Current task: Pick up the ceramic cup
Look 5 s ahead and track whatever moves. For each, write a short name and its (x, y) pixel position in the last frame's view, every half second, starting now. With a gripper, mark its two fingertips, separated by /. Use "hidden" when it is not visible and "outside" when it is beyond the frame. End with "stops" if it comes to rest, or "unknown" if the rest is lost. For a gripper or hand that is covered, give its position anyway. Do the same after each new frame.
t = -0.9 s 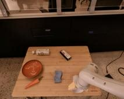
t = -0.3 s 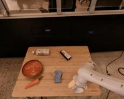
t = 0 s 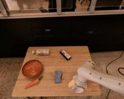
white ceramic cup: (78, 88) (78, 88) (78, 88) (78, 88) (78, 88) (78, 88) (78, 88) (78, 88) (78, 87) (78, 86) (78, 84)
robot's right gripper: (83, 88)/(68, 88) (83, 88)/(69, 88) (83, 88)/(69, 88) (83, 88)/(69, 88) (83, 88)/(70, 89) (78, 89)/(73, 89) (76, 89)/(75, 89) (76, 88)/(75, 88) (76, 87)/(75, 87) (76, 85)/(75, 85) (76, 84)/(75, 84)

